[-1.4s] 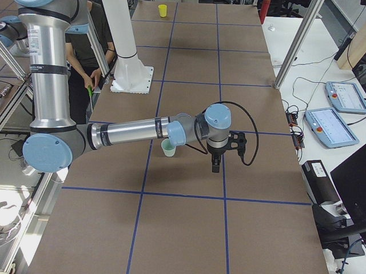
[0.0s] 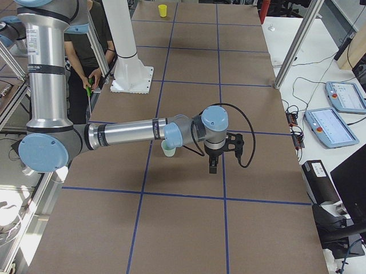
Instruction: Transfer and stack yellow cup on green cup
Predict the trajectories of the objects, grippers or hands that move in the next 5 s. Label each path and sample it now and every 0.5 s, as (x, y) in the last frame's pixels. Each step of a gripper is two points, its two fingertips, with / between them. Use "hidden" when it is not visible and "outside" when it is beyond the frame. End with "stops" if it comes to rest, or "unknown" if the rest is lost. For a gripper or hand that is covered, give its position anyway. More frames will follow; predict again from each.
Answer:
robot's left gripper: outside/(204, 2) outside/(204, 2) (203, 0)/(203, 5) (202, 4)/(203, 8) (199, 11)/(205, 17) (191, 15)/(199, 20) (177, 14)/(186, 17) (165, 12)/(174, 13) (160, 14)/(168, 13) stops
robot's right gripper: (215, 151)/(214, 170) (214, 151)/(213, 169) (214, 151)/(213, 169) (213, 148)/(212, 166) (213, 146)/(213, 163) (211, 143)/(212, 161) (208, 140)/(210, 156) stops

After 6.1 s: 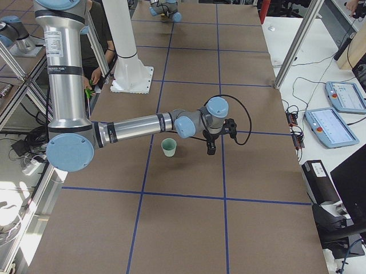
yellow cup: (162, 10) hidden hidden hidden (204, 7) (211, 21) (219, 36) (218, 48) (214, 59) (213, 67) (215, 72)
robot's left gripper: (157, 11)/(164, 10) (157, 6)/(163, 6) (167, 2)/(174, 3) (185, 2)/(191, 4) (200, 8)/(205, 11) (214, 19)/(217, 22) (220, 34)/(221, 38) (217, 53)/(215, 58) (214, 64)/(210, 69) (217, 70)/(211, 75) (219, 72)/(212, 77)
robot's right gripper: (207, 136)/(209, 152) (209, 133)/(212, 148) (212, 129)/(213, 145) (213, 129)/(214, 145) (213, 129)/(214, 145) (214, 130)/(215, 145) (217, 127)/(218, 143) (223, 115)/(224, 130) (226, 88)/(227, 102) (220, 74)/(220, 87) (216, 67)/(215, 79)

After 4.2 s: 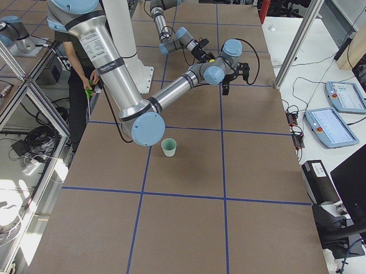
yellow cup: (212, 64) (214, 69) (215, 73) stops
robot's right gripper: (224, 81)/(224, 95) (217, 70)/(216, 83) (217, 64)/(215, 76) (220, 66)/(218, 76) (220, 68)/(218, 77) (219, 68)/(217, 76) (217, 69)/(215, 76) (216, 70)/(215, 77) (216, 71)/(215, 77) (215, 72)/(214, 77) (215, 75)/(214, 75)

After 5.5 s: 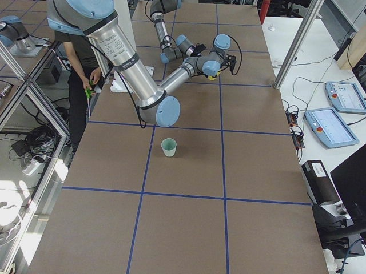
yellow cup: (214, 73) (215, 83) (217, 94) (212, 107) (190, 124) (175, 135) (174, 136) (173, 137) (172, 138) (171, 140) (170, 141)
robot's left gripper: (216, 70)/(207, 78) (216, 70)/(207, 77) (217, 69)/(208, 76) (232, 60)/(226, 68) (242, 53)/(240, 60) stops
robot's right gripper: (214, 75)/(214, 75) (213, 79)/(213, 79) (223, 89)/(222, 90) (212, 110)/(212, 111) (187, 130)/(187, 131) (174, 139)/(174, 139) (174, 139)/(174, 140) (172, 139)/(172, 139) (171, 141)/(170, 141) stops

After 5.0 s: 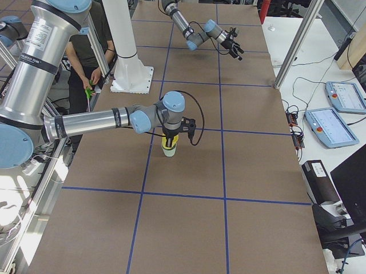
robot's left gripper: (241, 54)/(240, 60) (241, 54)/(240, 60) (242, 53)/(240, 60) (244, 45)/(243, 52) (244, 28)/(243, 35) (238, 9)/(236, 15) outside/(224, 3) outside/(212, 3) outside/(208, 2) stops
robot's right gripper: (169, 143)/(169, 143) (170, 141)/(169, 145) (177, 131)/(176, 145) (206, 128)/(206, 143) (226, 133)/(226, 149) (229, 145)/(230, 163) (231, 150)/(231, 168) (232, 153)/(232, 171) (228, 154)/(228, 172) (220, 156)/(221, 174) (218, 153)/(218, 171)

